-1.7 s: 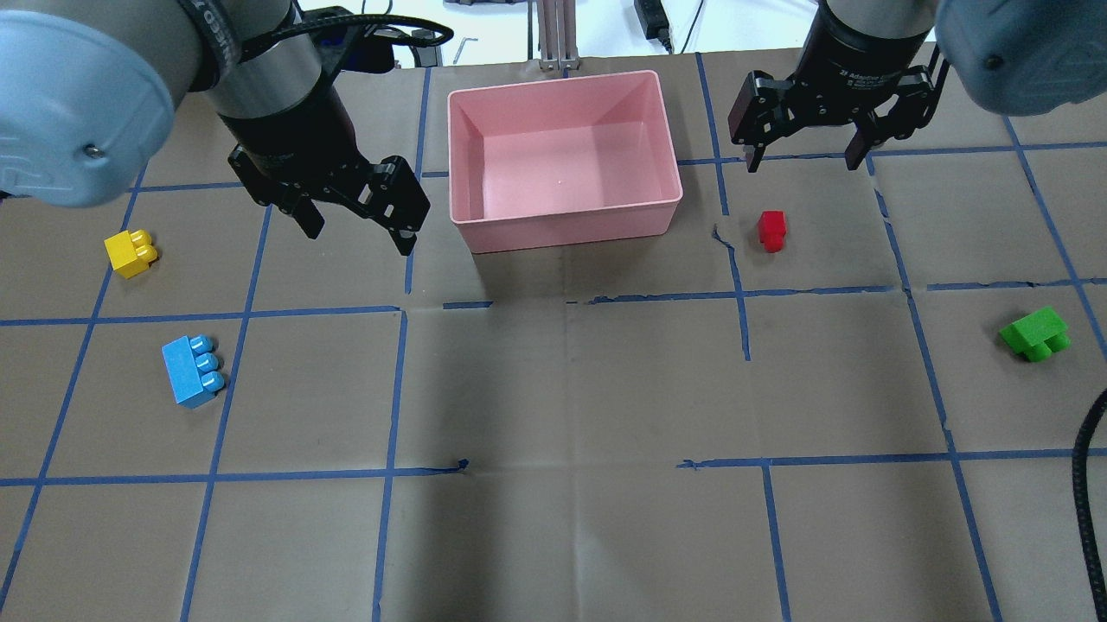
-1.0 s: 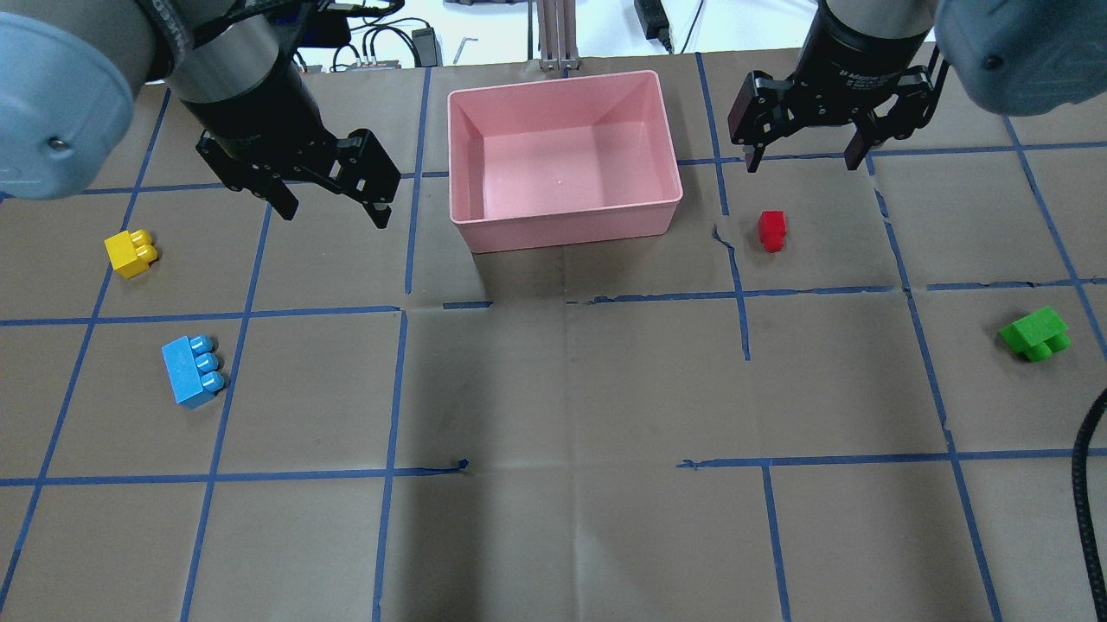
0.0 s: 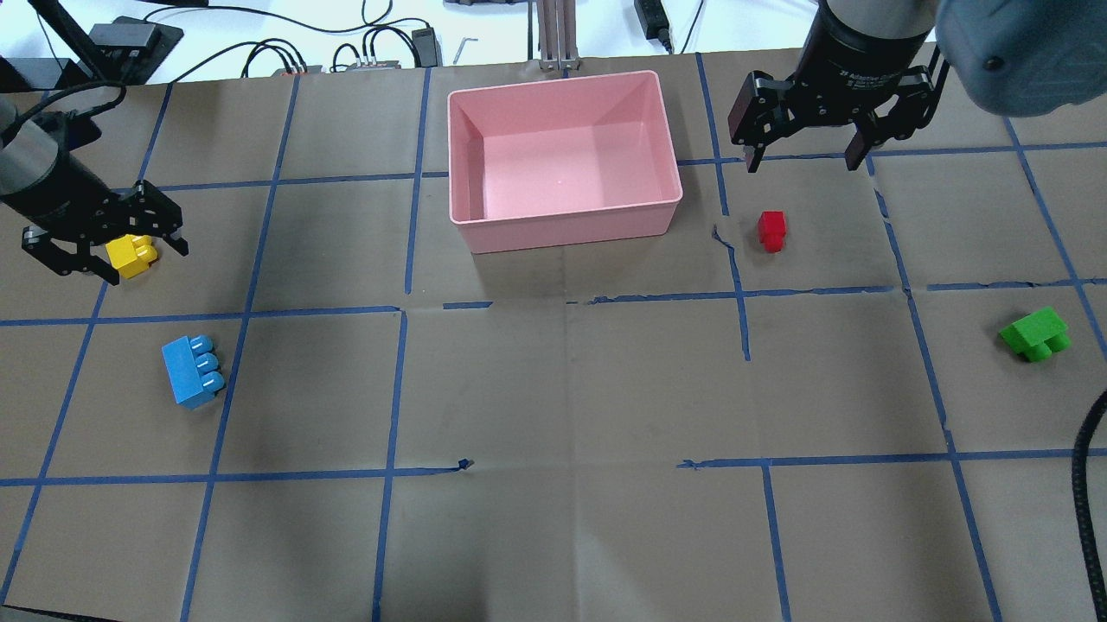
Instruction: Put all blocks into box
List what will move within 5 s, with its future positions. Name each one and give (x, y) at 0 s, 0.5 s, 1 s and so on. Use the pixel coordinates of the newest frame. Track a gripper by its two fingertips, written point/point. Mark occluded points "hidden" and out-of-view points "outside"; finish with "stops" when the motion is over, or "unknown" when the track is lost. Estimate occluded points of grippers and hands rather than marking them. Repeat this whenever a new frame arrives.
blue block: (192, 370) (192, 370) (192, 370) (184, 368) (195, 307) (271, 193) (399, 130) (498, 142) (528, 159) stops
robot's left gripper: (125, 276)/(188, 250) (160, 339)/(218, 316) (163, 375)/(223, 354) (179, 378)/(222, 363) (203, 320)/(209, 318) (272, 189)/(277, 189) (442, 114)/(447, 114) (476, 120)/(507, 126) (357, 120)/(416, 120) (201, 168)/(260, 154) (117, 210)/(173, 196)
robot's right gripper: (752, 167)/(843, 165) (754, 164)/(845, 163) (772, 159)/(862, 155) (853, 150)/(940, 140) (995, 159)/(1070, 138) outside (1072, 247)/outside (1021, 295)/(1076, 273) (1005, 314)/(1053, 289) (1014, 323)/(1061, 298) (1022, 339)/(1069, 314)

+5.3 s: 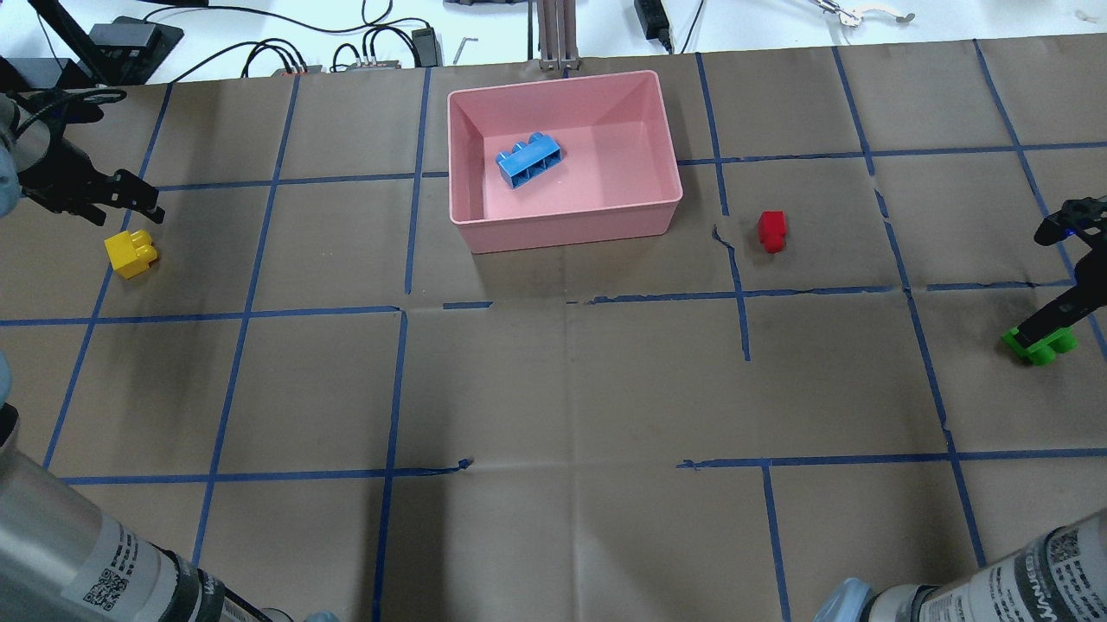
yellow block: (130, 252) (130, 252) (130, 252) (123, 256) (112, 252) (156, 212) (249, 149) (370, 114) (434, 127) (476, 146) (492, 170)
green block: (1038, 340) (1029, 340) (1031, 340) (1045, 328) (1073, 268) (1026, 197) (910, 148) (834, 125) (818, 126) (801, 127) (733, 134)
robot's left gripper: (103, 220)/(158, 217) (94, 235)/(151, 228) (97, 250)/(153, 237) (113, 260)/(153, 250) (125, 253)/(139, 250) (125, 236)/(139, 233) (234, 160)/(249, 161) (391, 111)/(404, 115) (479, 133)/(491, 137) (457, 122)/(499, 137) (391, 120)/(448, 137)
robot's right gripper: (1020, 343)/(1067, 318) (1011, 354)/(1056, 330) (1012, 351)/(1052, 330) (1020, 339)/(1038, 330) (1053, 276)/(1074, 266) (1053, 176)/(1077, 167) (888, 125)/(915, 120) (805, 133)/(832, 131) (791, 134)/(817, 132) (778, 134)/(805, 133) (725, 137)/(751, 138)

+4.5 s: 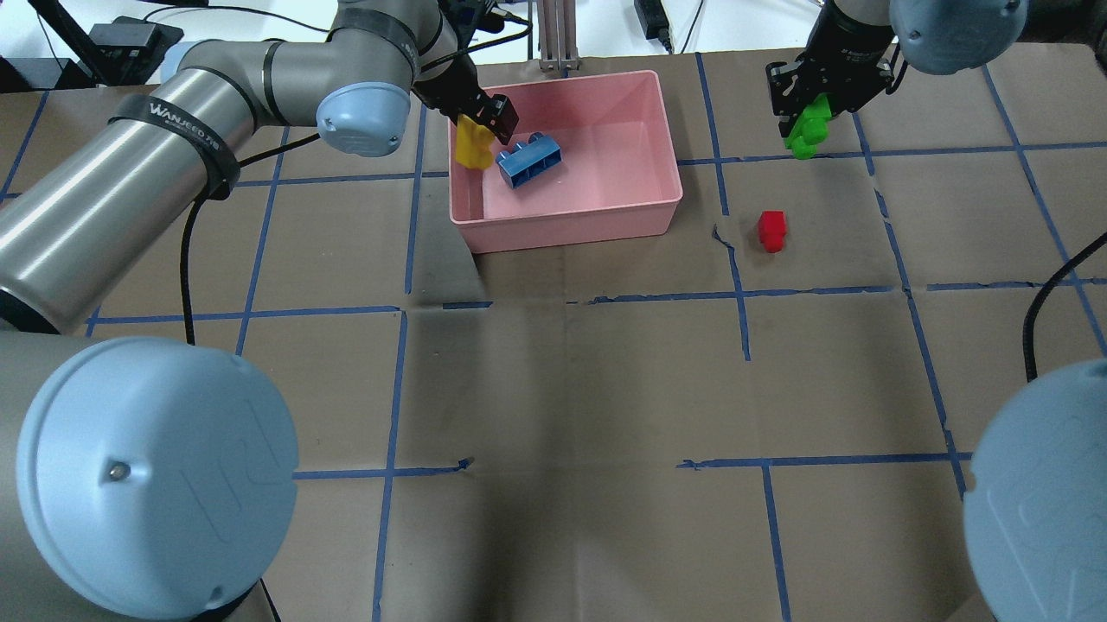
yellow block: (474, 143) (490, 167) (507, 191) (519, 209) stops
green block: (808, 126) (740, 134) (671, 141) (619, 148) stops
red block: (771, 230) (771, 230) (771, 230) (771, 230) (771, 230) (771, 230) (771, 230) (771, 230) (772, 224) (778, 179) (783, 133)
robot's left gripper: (463, 124)/(502, 137) (400, 120)/(456, 137) (322, 142)/(388, 154) (276, 177)/(353, 185) (247, 188)/(326, 194) (240, 190)/(320, 195) stops
robot's right gripper: (782, 134)/(808, 133) (734, 136)/(760, 137) (631, 152)/(656, 155) (602, 141)/(629, 145) (614, 100)/(676, 104) (722, 93)/(786, 92) (764, 157)/(827, 158) (753, 212)/(813, 215) (748, 231)/(801, 235) (760, 231)/(786, 233) (773, 173)/(796, 175)

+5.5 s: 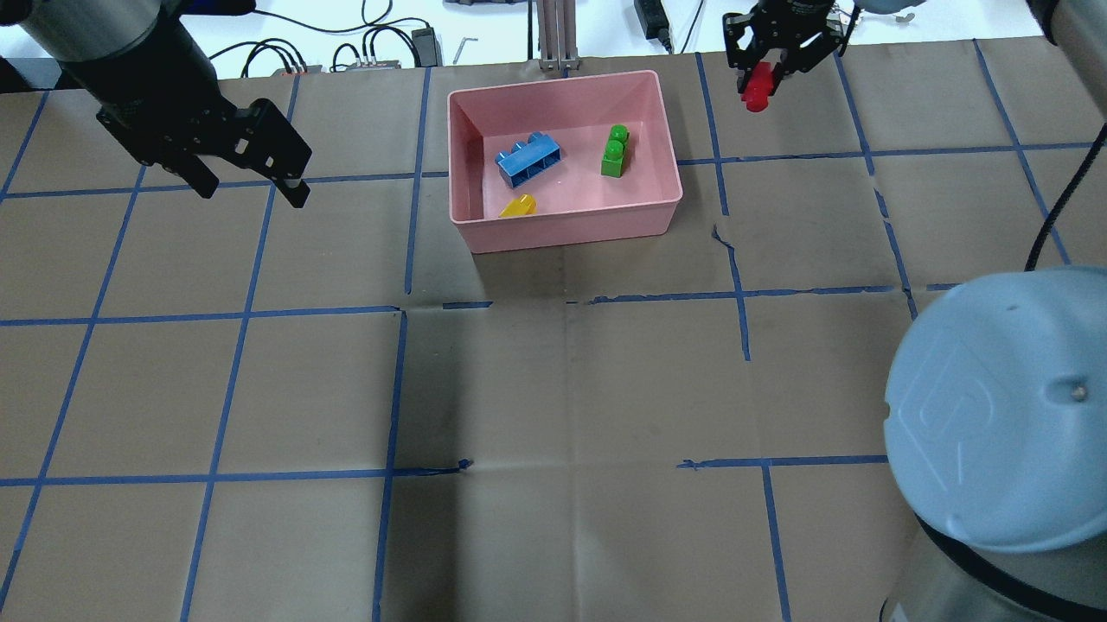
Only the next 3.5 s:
red block: (758, 86) (644, 120) (589, 149) (568, 176) (559, 188) stops
robot's right gripper: (737, 93)/(763, 95) (614, 117)/(638, 120) (571, 147)/(611, 150) (598, 106)/(663, 112) (712, 92)/(787, 93) (765, 158)/(853, 156) (744, 184)/(833, 181) (743, 187)/(832, 183)

